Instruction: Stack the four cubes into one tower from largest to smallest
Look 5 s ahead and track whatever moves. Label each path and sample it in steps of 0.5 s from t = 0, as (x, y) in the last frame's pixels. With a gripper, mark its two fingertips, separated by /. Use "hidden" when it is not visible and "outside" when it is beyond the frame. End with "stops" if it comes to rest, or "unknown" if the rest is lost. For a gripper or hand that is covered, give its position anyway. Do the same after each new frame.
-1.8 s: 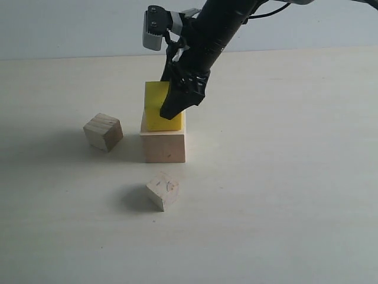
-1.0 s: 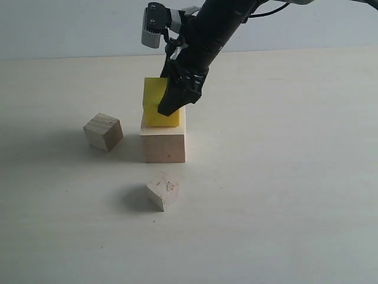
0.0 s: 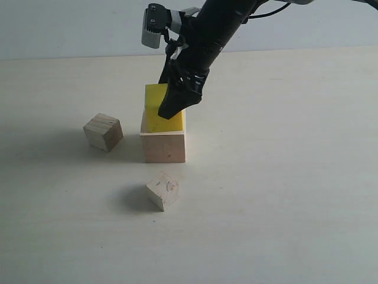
robot's right gripper: (162, 115)/(162, 88) (158, 112)/(160, 85) (151, 105)/(154, 78) (150, 102)/(154, 75) (147, 100)/(153, 73) (145, 93)/(153, 66) (144, 13)/outside outside outside outside outside

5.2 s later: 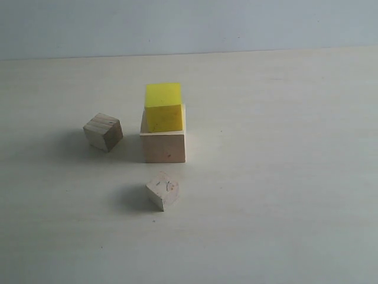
robot's left gripper: outside outside outside outside outside outside/(41, 60) outside/(44, 54) (31, 59)/(77, 71) (70, 84)/(108, 99) (80, 106)/(115, 123) (84, 108)/(118, 125)

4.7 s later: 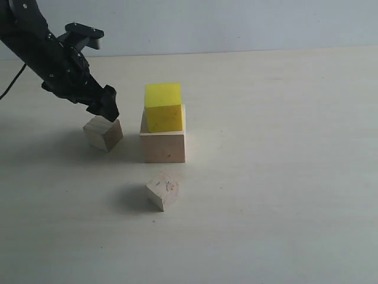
medium wooden cube: (103, 132) (103, 132) (103, 132) (101, 133) (96, 133) (92, 75) (99, 11) (144, 47) (155, 62) (161, 71) (159, 75)
robot's left gripper: (81, 102)/(116, 119) (87, 115)/(120, 131) (95, 117)/(127, 137) (94, 124)/(127, 144) (93, 128)/(113, 141) (73, 51)/(92, 70) outside/(109, 18) (149, 34)/(151, 60) (163, 43)/(166, 70) (166, 59)/(170, 83) (166, 59)/(170, 83)

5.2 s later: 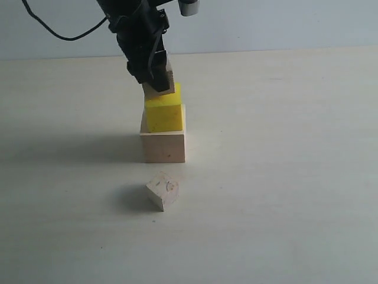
medium wooden cube: (158, 76) (159, 78) (161, 79) (159, 84) (159, 84) (159, 85) (159, 85) (159, 85) (159, 83) (162, 80) (162, 80)
robot's left gripper: (163, 64)/(165, 89) (165, 66)/(167, 91) (167, 66)/(169, 91) (165, 74)/(165, 99) (169, 75)/(167, 100) (169, 75)/(166, 100) (169, 75)/(166, 100) (169, 75)/(166, 100) (169, 74)/(166, 99) stops

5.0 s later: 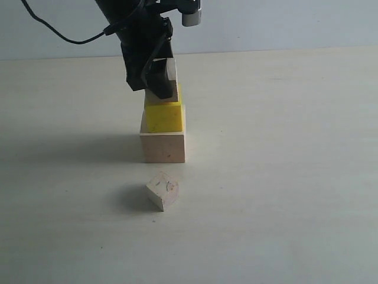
robot's left gripper: (170, 72)/(168, 97) (171, 72)/(168, 97) (171, 72)/(168, 97) (172, 72)/(170, 97) (172, 72)/(169, 97) (172, 74)/(169, 101) (172, 72)/(170, 102) (171, 65)/(173, 100) (171, 53)/(174, 90) (169, 31)/(173, 71) (154, 7)/(156, 24)

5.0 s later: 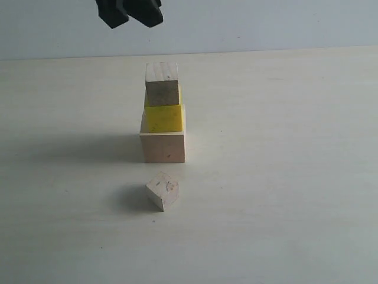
robot's left gripper: (154, 7)/(156, 24) outside (32, 1)/(32, 1) (18, 19)/(18, 19) outside outside outside outside outside stops
robot's right gripper: outside outside (349, 44)/(350, 44) (245, 131)/(246, 131) (189, 199)/(189, 199) (177, 210)/(178, 210) (148, 202)/(163, 186) (144, 208)/(169, 183) (147, 203)/(168, 177) stops

